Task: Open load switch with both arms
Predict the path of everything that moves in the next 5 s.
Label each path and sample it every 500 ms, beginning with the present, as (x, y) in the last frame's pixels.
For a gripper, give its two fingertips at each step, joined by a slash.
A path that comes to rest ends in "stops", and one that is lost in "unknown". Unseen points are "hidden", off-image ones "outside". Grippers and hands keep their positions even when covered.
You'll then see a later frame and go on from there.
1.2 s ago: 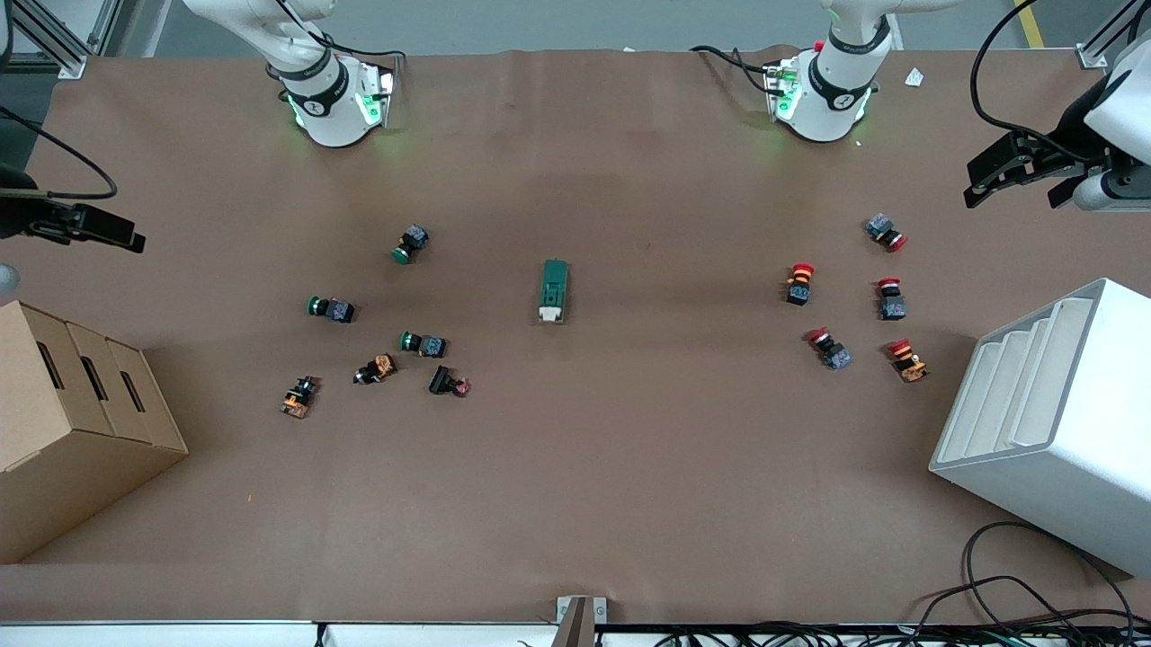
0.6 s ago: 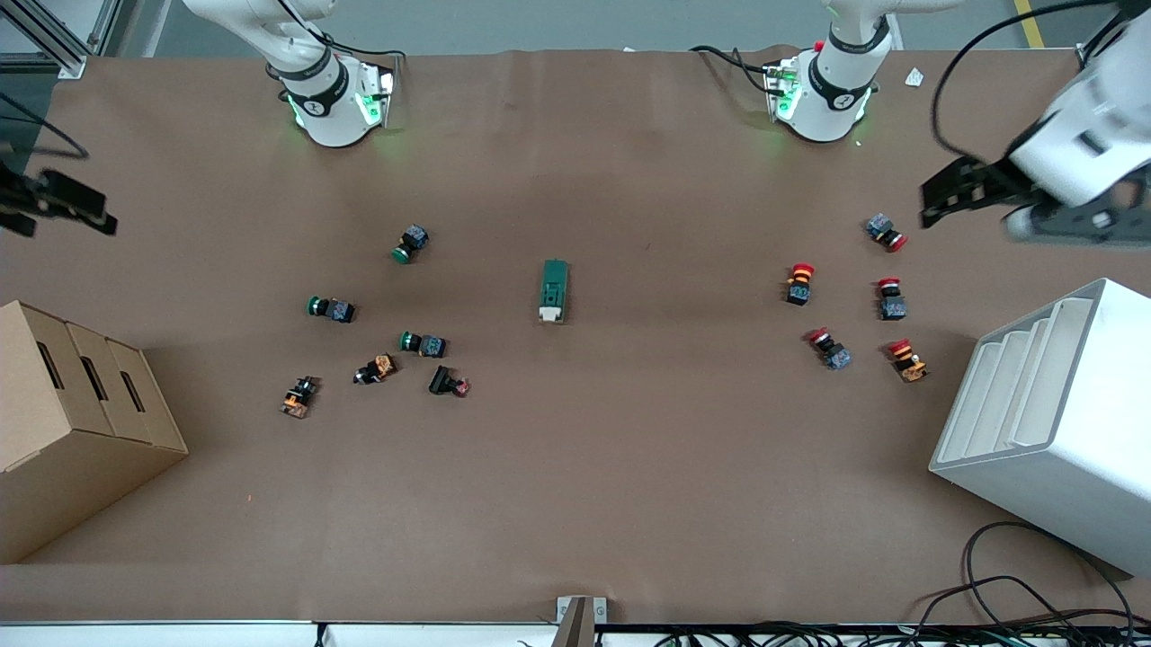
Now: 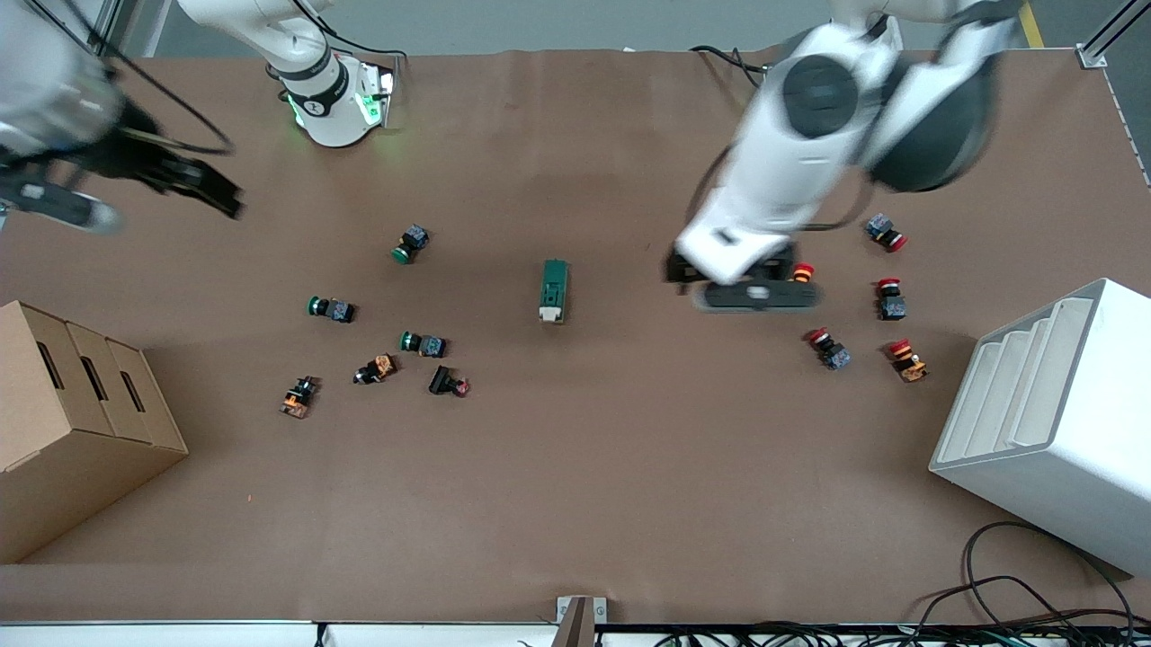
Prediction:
robot's left gripper: (680, 290)/(744, 289) (573, 290)/(626, 275) (547, 275)/(595, 261) (527, 263)/(570, 254) (532, 268)/(575, 266) (538, 276)/(580, 276) (538, 275)/(581, 277) (538, 275)/(581, 277) (538, 275)/(581, 277) (538, 276)/(581, 276) (525, 265)/(569, 260)
robot's right gripper: (178, 191)/(242, 214) (356, 249)/(395, 294) (431, 292)/(455, 342) (488, 310)/(504, 358) (527, 306)/(535, 352) (541, 283)/(549, 328) (547, 251)/(558, 297) (546, 235)/(558, 279) (545, 234)/(557, 277) (481, 260)/(505, 305) (320, 333)/(370, 365)

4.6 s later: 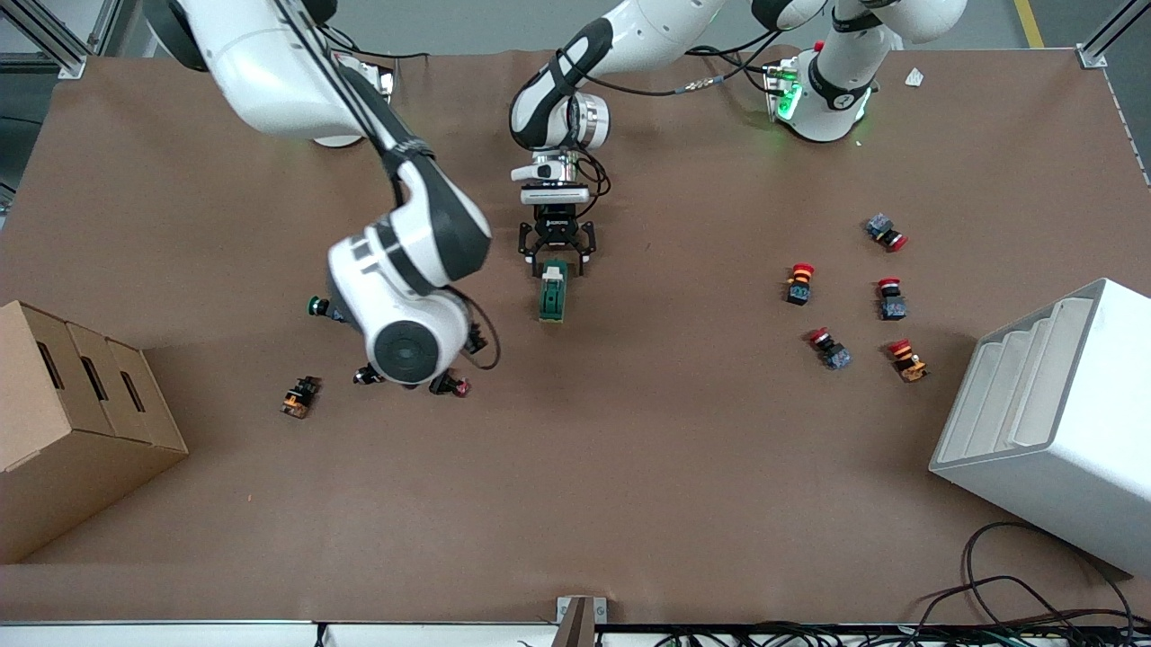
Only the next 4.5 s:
robot's left gripper: (537, 277)/(580, 276) (521, 259)/(566, 252) (534, 271)/(583, 254) (634, 354)/(682, 320) (761, 387)/(812, 349) (854, 362)/(916, 335) (945, 267)/(1015, 257) (941, 200)/(1016, 199) (945, 188)/(1024, 191) (946, 184)/(1024, 187)
robot's right gripper: (443, 279)/(474, 323) (278, 347)/(331, 373) (106, 342)/(173, 348) (10, 279)/(87, 282) outside/(24, 208) outside outside/(7, 143) outside/(8, 143) outside/(49, 172) outside/(73, 157)

